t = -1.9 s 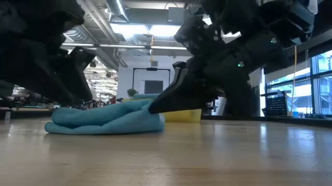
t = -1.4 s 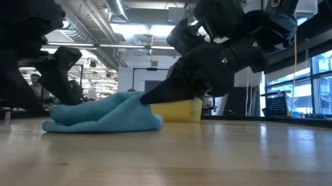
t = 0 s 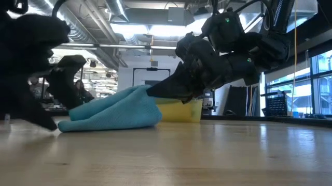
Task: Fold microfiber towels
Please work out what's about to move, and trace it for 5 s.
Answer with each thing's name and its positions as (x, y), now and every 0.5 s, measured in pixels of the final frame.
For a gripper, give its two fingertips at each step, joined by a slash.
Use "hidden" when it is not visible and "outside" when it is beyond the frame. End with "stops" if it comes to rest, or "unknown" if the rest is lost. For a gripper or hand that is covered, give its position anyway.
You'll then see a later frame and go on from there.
teal microfiber towel: (115, 111) (116, 111) (121, 115) (126, 120) (125, 120) (124, 120) (124, 120) (121, 112) (119, 99) (123, 94) (111, 105)
robot's left gripper: (80, 114)/(56, 128) (84, 119)/(61, 135) (87, 116)/(78, 124) (85, 119)/(85, 119) (85, 120)/(85, 120) (85, 121)/(85, 121) (85, 121)/(85, 121) (68, 102)/(68, 102) (70, 86)/(70, 86) (76, 73)/(76, 73) (54, 50)/(54, 50)
robot's right gripper: (149, 92)/(149, 92) (150, 93)/(150, 93) (152, 94)/(152, 94) (166, 112)/(161, 112) (174, 125)/(165, 103) (161, 127)/(155, 111) (155, 133)/(150, 123) (163, 122)/(162, 121) (161, 82)/(161, 82) (170, 90)/(170, 90) (169, 65)/(169, 65)

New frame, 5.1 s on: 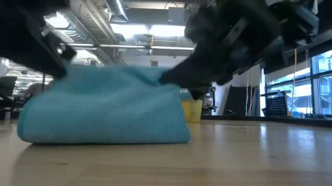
teal microfiber towel: (108, 107) (121, 113) (134, 118) (134, 118) (134, 118) (133, 119) (133, 119) (133, 119) (133, 119) (133, 118) (135, 116)
robot's left gripper: (63, 73)/(63, 73) (73, 110)/(73, 110) (78, 104)/(71, 101) (88, 68)/(79, 63) (92, 89)/(84, 87) (95, 68)/(84, 65) (107, 47)/(97, 43) (109, 87)/(88, 87) (112, 116)/(91, 138) (107, 127)/(91, 146) (101, 133)/(100, 134)
robot's right gripper: (163, 78)/(163, 78) (163, 106)/(163, 107) (163, 100)/(164, 105) (165, 76)/(163, 83) (160, 100)/(160, 100) (154, 89)/(153, 91) (180, 82)/(166, 81) (173, 89)/(162, 81) (170, 90)/(162, 84) (174, 96)/(165, 89) (189, 106)/(171, 90)

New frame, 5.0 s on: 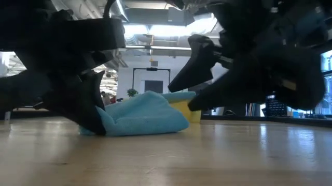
teal microfiber towel: (135, 116) (131, 111) (129, 104) (138, 91) (154, 68) (166, 67) (168, 77) (166, 85) (166, 89) (165, 92) (165, 92)
robot's left gripper: (101, 133)/(100, 134) (111, 101)/(111, 101) (113, 96)/(113, 96) (115, 79)/(115, 79) (140, 48)/(140, 48) (156, 57)/(156, 57) (158, 71)/(158, 71) (153, 77)/(153, 77) (155, 85)/(155, 85) (151, 92)/(151, 93) (147, 92)/(145, 94)
robot's right gripper: (189, 106)/(171, 90) (187, 129)/(172, 103) (177, 127)/(170, 103) (178, 109)/(177, 107) (177, 59)/(177, 59) (185, 66)/(185, 65) (185, 69)/(185, 69) (178, 81)/(179, 81) (180, 89)/(180, 89) (179, 96)/(179, 95) (181, 95)/(178, 91)

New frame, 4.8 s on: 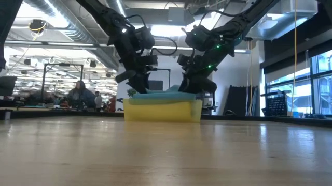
robot's left gripper: (148, 95)/(146, 97) (153, 71)/(150, 72) (163, 81)/(162, 80) (166, 102)/(165, 102) (165, 63)/(165, 62) (125, 15)/(124, 11) (90, 25)/(90, 25) (84, 35)/(84, 35) (73, 31)/(73, 31) (67, 26)/(67, 26) (65, 25)/(65, 25)
robot's right gripper: (180, 98)/(178, 95) (178, 70)/(176, 68) (172, 79)/(172, 79) (172, 98)/(172, 98) (175, 69)/(175, 70) (210, 32)/(210, 33) (243, 39)/(243, 39) (250, 51)/(250, 51) (260, 45)/(260, 45) (267, 33)/(267, 33) (266, 44)/(266, 44)

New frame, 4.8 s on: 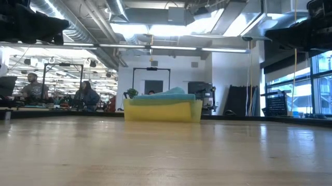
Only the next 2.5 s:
robot's right gripper: (267, 33)/(267, 33) (267, 44)/(265, 45) stops

